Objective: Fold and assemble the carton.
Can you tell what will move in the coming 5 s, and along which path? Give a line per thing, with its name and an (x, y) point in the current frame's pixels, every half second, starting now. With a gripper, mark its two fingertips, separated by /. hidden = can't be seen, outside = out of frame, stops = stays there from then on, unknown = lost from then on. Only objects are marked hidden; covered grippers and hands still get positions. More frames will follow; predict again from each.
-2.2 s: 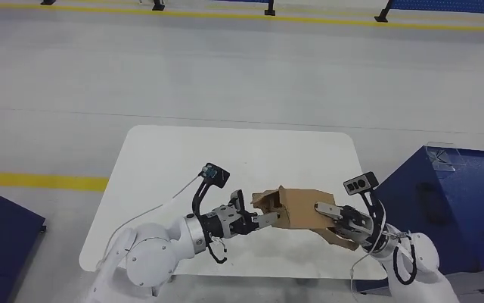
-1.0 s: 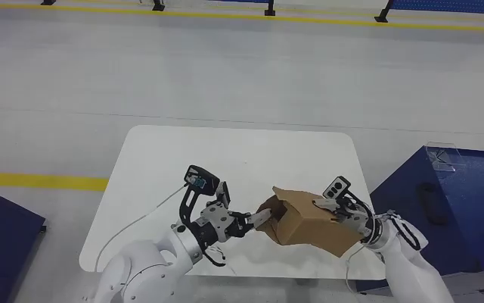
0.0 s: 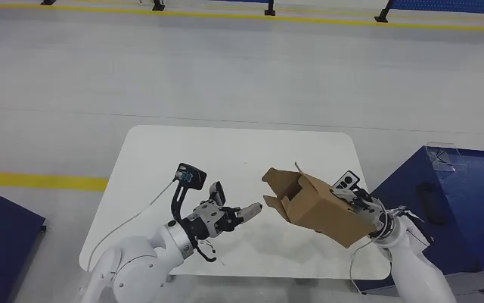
brown cardboard carton: (317, 205) (313, 209) (309, 213) (304, 216) (297, 218) (299, 224) (312, 215) stops
robot's left gripper: (225, 188)/(262, 208) (237, 192)/(274, 216) (245, 197)/(281, 217) (234, 190)/(270, 210) (234, 189)/(274, 207) (240, 193)/(281, 208) (245, 189)/(286, 208) (238, 198)/(276, 220) (247, 195)/(286, 216) (214, 181)/(252, 199) (215, 176)/(251, 190)
robot's right gripper: (330, 190)/(329, 190) (319, 201)/(318, 202) (317, 209)/(316, 209) (319, 195)/(319, 195) (304, 213)/(303, 213) (312, 216)/(311, 216) (321, 205)/(320, 205) (327, 195)/(327, 196) (321, 201)/(321, 202) (317, 193)/(316, 194) (317, 198)/(317, 198)

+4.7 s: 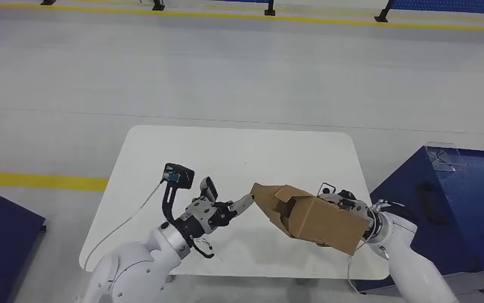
brown cardboard carton: (312, 217) (314, 220) (314, 227) (320, 230) (323, 227) (322, 230) (318, 228) (317, 213) (318, 192) (302, 205) (288, 212)
robot's left gripper: (216, 183)/(254, 199) (208, 175)/(241, 187) (237, 189)/(272, 211) (243, 192)/(280, 219) (246, 196)/(283, 225) (253, 200)/(290, 224) (258, 202)/(296, 225) (231, 187)/(268, 212) stops
robot's right gripper: (317, 196)/(317, 196) (318, 198)/(318, 199) (316, 205)/(316, 205) (318, 204)/(318, 205) (317, 203)/(317, 204) (316, 207)/(316, 207) (315, 209)/(315, 209) (316, 206)/(315, 207) (310, 176)/(310, 176) (312, 206)/(312, 207) (287, 211)/(286, 211)

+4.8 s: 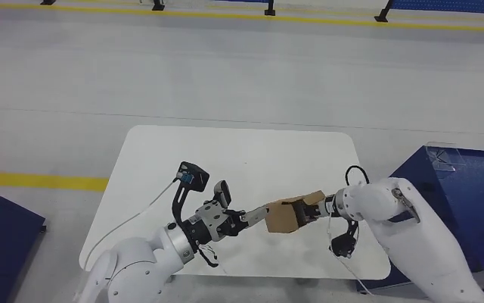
brown cardboard carton: (292, 213) (281, 211) (271, 209) (260, 208) stops
robot's left gripper: (231, 187)/(268, 212) (231, 187)/(268, 212) (231, 187)/(268, 212) (231, 187)/(268, 212) (225, 192)/(259, 203) (203, 199)/(245, 192) (212, 208)/(253, 204) (214, 209)/(254, 204) (214, 211)/(254, 205) (217, 214)/(256, 207) (215, 215)/(255, 207)
robot's right gripper: (299, 211)/(299, 212) (281, 210)/(269, 212) (295, 175)/(295, 175) (326, 159)/(325, 160) (345, 139)/(321, 180) (309, 189)/(333, 201) (299, 203)/(330, 208) (280, 206)/(312, 207) (275, 203)/(307, 203) (273, 206)/(307, 205) (266, 207)/(300, 203)

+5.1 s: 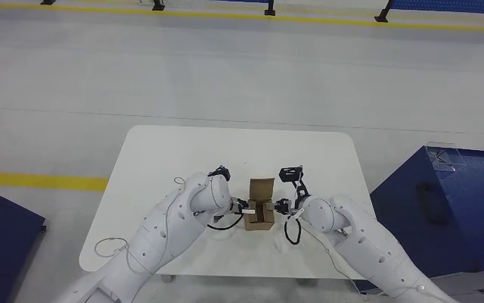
robot's left gripper: (215, 215)/(254, 207) (213, 206)/(252, 198) (217, 191)/(256, 190) (243, 185)/(262, 191) (251, 185)/(260, 187) (255, 188)/(255, 188) (252, 188)/(252, 188) (237, 193)/(261, 194) (199, 180)/(236, 172) (220, 190)/(258, 188) (229, 198)/(266, 199)
robot's right gripper: (265, 207)/(299, 202) (268, 191)/(303, 188) (285, 189)/(313, 193) (295, 187)/(319, 195) (295, 187)/(319, 195) (295, 187)/(319, 195) (297, 191)/(327, 195) (289, 200)/(320, 202) (287, 212)/(321, 208) (281, 216)/(314, 210) (277, 217)/(310, 210)

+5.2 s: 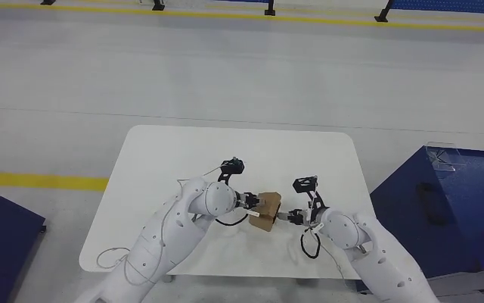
brown cardboard carton: (265, 211) (265, 212) (265, 212) (264, 212) (263, 211) (261, 210) (257, 209) (255, 209) stops
robot's right gripper: (276, 216)/(309, 209) (283, 210)/(312, 203) (276, 212)/(308, 203) (273, 211)/(305, 202) (279, 207)/(311, 198) (273, 206)/(305, 196) (269, 207)/(301, 196) (267, 206)/(300, 196) (265, 207)/(297, 197) (264, 206)/(297, 196) (266, 201)/(299, 193)

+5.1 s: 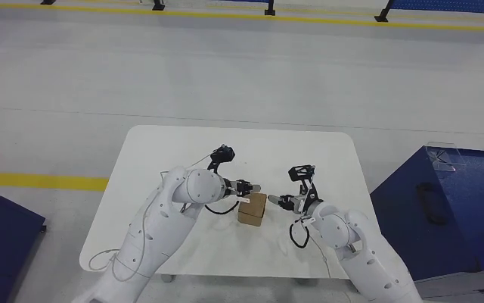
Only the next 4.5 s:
robot's left gripper: (225, 190)/(262, 188) (227, 189)/(263, 187) (232, 181)/(249, 213) (227, 176)/(242, 211) (236, 178)/(245, 218) (240, 181)/(247, 221) (244, 184)/(250, 220) (243, 183)/(250, 219) (236, 184)/(246, 221) (229, 179)/(244, 213)
robot's right gripper: (267, 199)/(300, 192) (266, 199)/(300, 192) (261, 197)/(298, 186) (260, 201)/(296, 187) (259, 203)/(294, 188) (262, 200)/(297, 185) (263, 201)/(299, 186) (264, 196)/(301, 183) (268, 188)/(304, 179) (262, 202)/(296, 185)

